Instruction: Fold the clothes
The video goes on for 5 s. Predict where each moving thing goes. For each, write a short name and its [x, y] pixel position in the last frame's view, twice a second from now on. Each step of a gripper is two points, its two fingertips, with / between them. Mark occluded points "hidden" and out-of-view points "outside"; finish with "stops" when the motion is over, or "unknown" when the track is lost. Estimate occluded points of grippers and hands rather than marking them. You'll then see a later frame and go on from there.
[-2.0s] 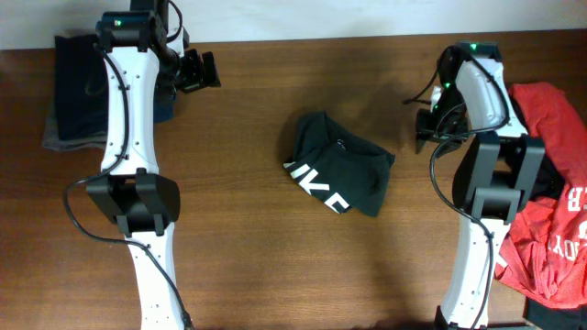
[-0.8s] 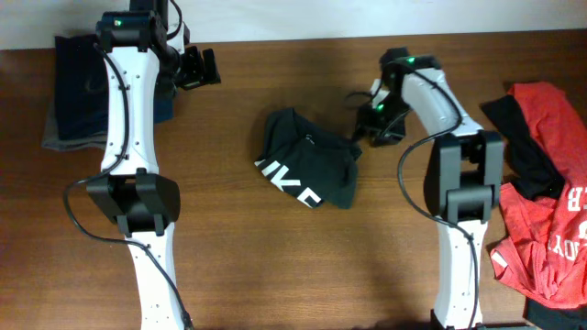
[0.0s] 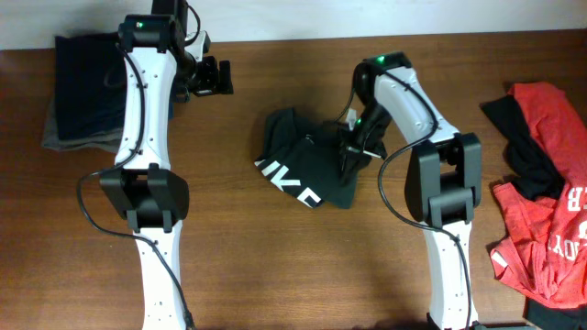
black Nike t-shirt: [308, 160] [303, 157] [300, 151] [299, 148] [299, 148] [299, 148] [299, 148] [299, 151] [293, 167] stops
robot's left gripper: [190, 99]/[230, 92] [188, 96]/[229, 90] [189, 97]/[230, 91] [198, 114]/[238, 110] [206, 107]/[244, 103] [207, 99]/[245, 96] [207, 94]/[245, 91] [207, 94]/[245, 91] [207, 97]/[245, 93] [198, 98]/[238, 93] [188, 102]/[229, 94]
robot's right gripper: [343, 179]/[343, 179] [336, 181]/[336, 182] [333, 147]/[337, 148] [348, 123]/[380, 127] [358, 80]/[358, 80] [328, 94]/[328, 94] [317, 116]/[317, 116] [321, 131]/[321, 131] [324, 169]/[324, 169] [331, 143]/[331, 143] [299, 160]/[299, 160]

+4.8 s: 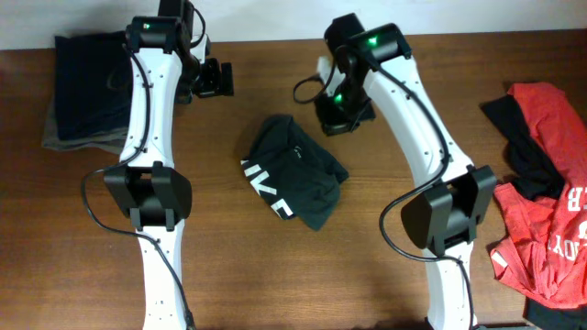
black Nike t-shirt: [294, 171] [294, 171] [294, 171] [305, 154] [323, 141] [325, 139] [324, 138] [332, 138] [345, 138] [334, 129] [253, 84]
robot's left gripper: [190, 101]/[231, 94] [180, 107]/[221, 96] [170, 110]/[211, 97] [169, 114]/[211, 102] [202, 113]/[240, 102] [249, 110]/[283, 105] [264, 135]/[296, 126] [292, 142]/[318, 130] [324, 144]/[325, 144] [311, 135]/[312, 134] [231, 94]/[234, 94]
robot's right gripper: [327, 135]/[327, 135] [277, 177]/[278, 177] [279, 166]/[279, 166] [294, 138]/[295, 138] [324, 119]/[327, 119] [305, 116]/[323, 119] [380, 76]/[420, 87] [415, 81]/[455, 94] [397, 109]/[434, 121] [386, 141]/[421, 153] [386, 142]/[421, 154]

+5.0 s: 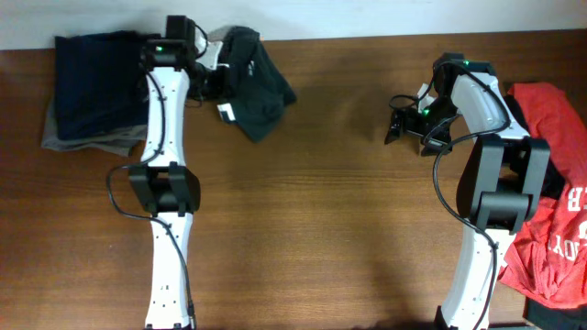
black Nike t-shirt: [253, 84] [212, 53] [166, 27] [138, 46] [120, 59] [118, 65] [116, 68] stops
robot's left gripper: [231, 94]/[234, 94] [191, 64]/[194, 64] [137, 25]/[141, 24] [91, 31]/[93, 28] [119, 73]/[121, 70] [102, 109]/[117, 76] [97, 131]/[114, 94] [45, 96]/[69, 51] [43, 101]/[70, 57] stops
robot's right gripper: [386, 142]/[421, 154] [386, 145]/[421, 156] [386, 146]/[422, 158] [387, 147]/[421, 159] [387, 151]/[421, 163] [387, 151]/[421, 163] [387, 151]/[421, 163] [391, 150]/[418, 160] [429, 148]/[468, 159] [461, 189]/[521, 202] [464, 209]/[526, 221]

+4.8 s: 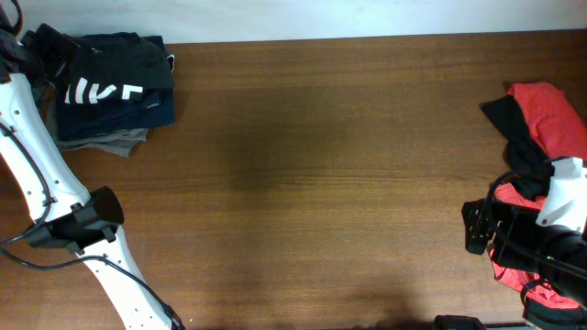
robot's right gripper: [464, 209]/[526, 221] [464, 209]/[526, 221] [464, 209]/[525, 221] [465, 191]/[525, 199] [446, 195]/[500, 195] [439, 187]/[482, 192] [447, 183]/[481, 191] [455, 183]/[488, 189] [453, 183]/[486, 192] [440, 189]/[473, 203] [437, 191]/[470, 206]

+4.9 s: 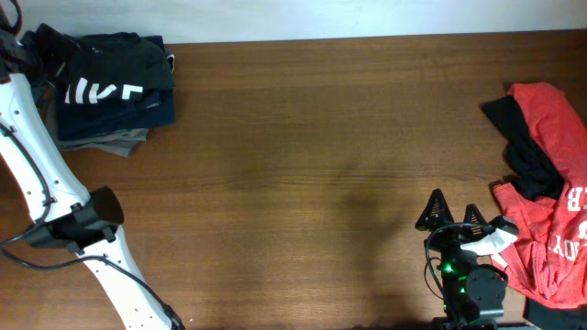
robot's left gripper: [42, 101]/[70, 58] [42, 101]/[70, 58] [42, 101]/[70, 58] [65, 68]/[116, 41] [96, 148]/[151, 137] [112, 207]/[164, 194] [124, 217]/[175, 206] [152, 210]/[202, 211] stops

